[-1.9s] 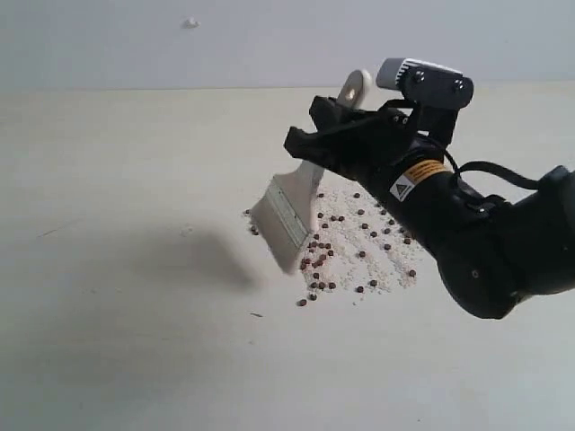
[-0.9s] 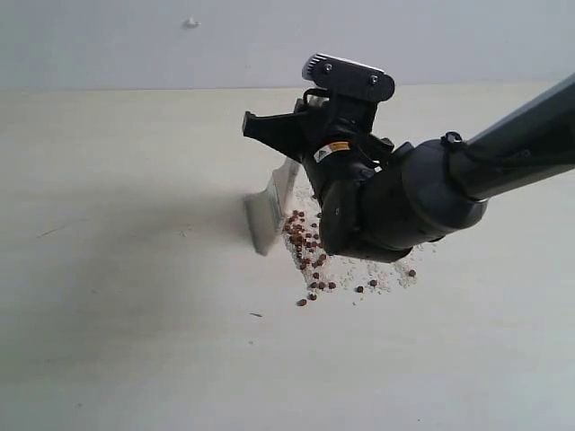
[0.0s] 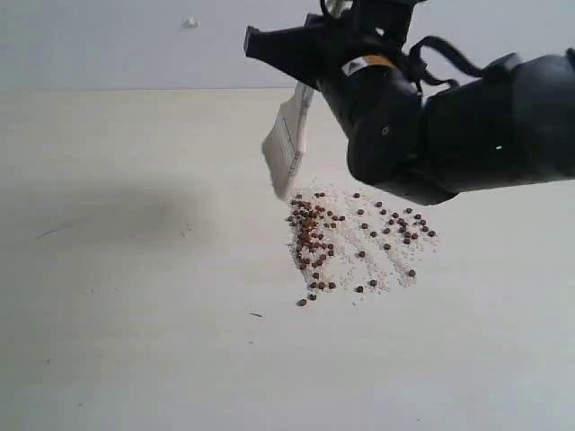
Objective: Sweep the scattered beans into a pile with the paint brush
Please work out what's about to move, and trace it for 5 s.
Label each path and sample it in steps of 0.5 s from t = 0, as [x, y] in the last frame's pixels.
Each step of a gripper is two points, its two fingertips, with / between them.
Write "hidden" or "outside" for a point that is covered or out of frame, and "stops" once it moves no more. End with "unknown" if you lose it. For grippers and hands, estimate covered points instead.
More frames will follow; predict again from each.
wide paint brush with pale wooden handle: [301, 103] [383, 136] [464, 169] [471, 186] [408, 184] [431, 165] [482, 162] [455, 199] [454, 183] [461, 154] [468, 124]
brown beans mixed with white grains: [345, 239] [345, 239] [345, 239] [345, 239] [336, 240] [332, 240] [331, 240] [331, 240] [328, 240] [325, 240] [322, 240]
robot's right gripper: [308, 21]/[317, 23] [491, 64]/[503, 63] [473, 106]/[484, 104] [462, 120]/[472, 119] [395, 115]/[404, 115] [386, 87]/[394, 87] [488, 90]/[498, 90] [457, 138]/[466, 139] [399, 141]/[407, 143] [391, 115]/[399, 116] [469, 58]/[478, 59]

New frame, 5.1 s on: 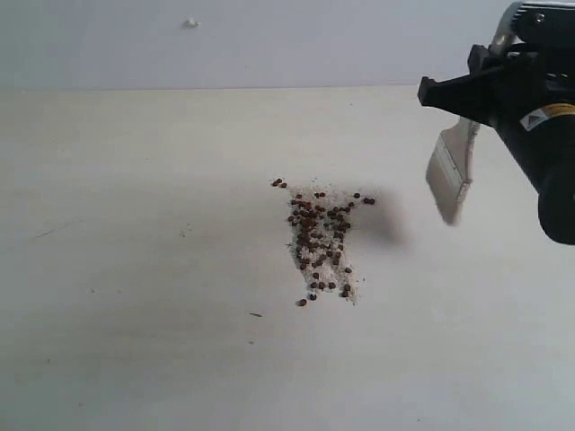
wide paint brush with pale wooden handle: [469, 119] [412, 132] [361, 144] [365, 101] [409, 79] [395, 75] [380, 57] [364, 46] [387, 56] [362, 86] [316, 108]
robot's right gripper: [468, 54]/[478, 54] [392, 76]/[400, 75] [348, 87]/[354, 86] [348, 42]/[355, 41] [391, 11]/[397, 8] [365, 9]/[368, 5] [351, 2]/outside outside outside [369, 20]/[377, 22] [319, 25]/[327, 29]

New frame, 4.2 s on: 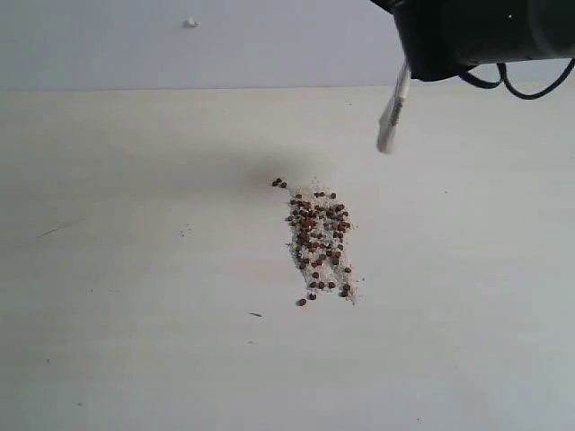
wide paint brush with pale wooden handle: [407, 65] [331, 101] hidden hidden hidden [277, 135] [281, 113] [295, 88] [343, 61] [349, 93] [371, 167]
robot's right gripper: outside [356, 31]/[365, 34] [302, 21]/[310, 25] [281, 46]/[289, 48] [305, 85]/[312, 88] [299, 92]/[307, 93] [299, 80]/[307, 80] [292, 15]/[301, 15] outside [320, 9]/[325, 4] [335, 114]/[337, 109]

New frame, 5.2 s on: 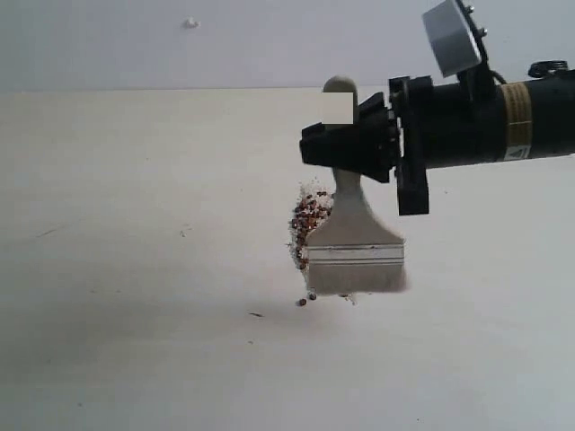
wide paint brush with pale wooden handle: [352, 187] [338, 247] [333, 209] [330, 176] [330, 166] [335, 142] [332, 123] [329, 105] [327, 94] [322, 116] [317, 120]
brown beans mixed with white grains: [322, 242] [322, 242] [322, 232] [322, 224] stops
robot's right gripper: [299, 149]/[301, 143] [274, 212]/[275, 205] [271, 190]/[272, 184] [286, 136]/[287, 132] [287, 134]/[288, 131] [288, 95]/[289, 93] [287, 46]/[289, 41] [301, 36]/[303, 32] [293, 66]/[294, 63] [279, 91]/[280, 89] [270, 90]/[271, 88]

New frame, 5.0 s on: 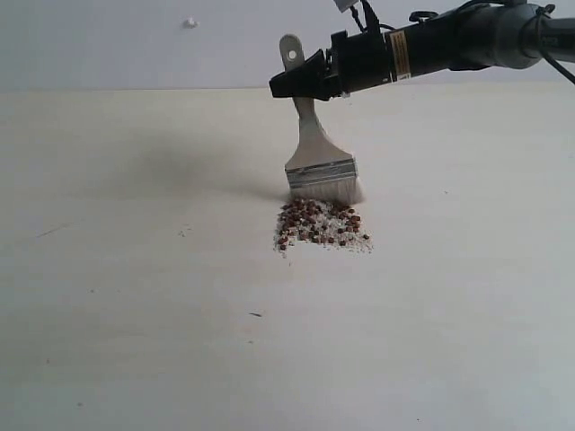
wide paint brush with pale wooden handle: [317, 120] [317, 110] [344, 83] [376, 90] [311, 120] [313, 156] [315, 172] [341, 140] [404, 142] [435, 165] [426, 176]
robot's right gripper: [270, 90]/[271, 88] [270, 74]/[272, 72] [301, 39]/[303, 39] [334, 40]/[338, 40] [283, 59]/[287, 59] [275, 123]/[279, 122] [287, 119]/[292, 118] [287, 81]/[292, 80] [434, 80]/[442, 82] [451, 102]/[460, 103] [426, 113]/[434, 115]

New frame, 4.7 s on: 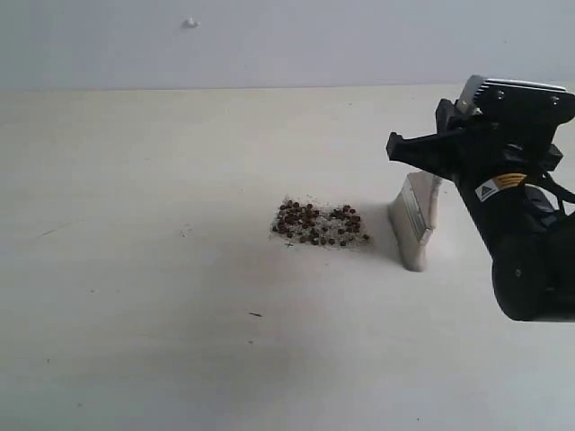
wide paint brush with pale wooden handle: [432, 175] [422, 177] [412, 179] [419, 159] [408, 154] [398, 132] [425, 109] [479, 101] [526, 108] [547, 144] [500, 190]
robot's right gripper: [437, 110]/[446, 110] [418, 112]/[426, 114] [419, 114]/[427, 117] [433, 93]/[441, 95] [409, 81]/[417, 83] [392, 51]/[401, 51] [398, 51]/[406, 50] [422, 54]/[431, 51] [486, 51]/[496, 49] [510, 85]/[518, 83] [408, 142]/[411, 143]

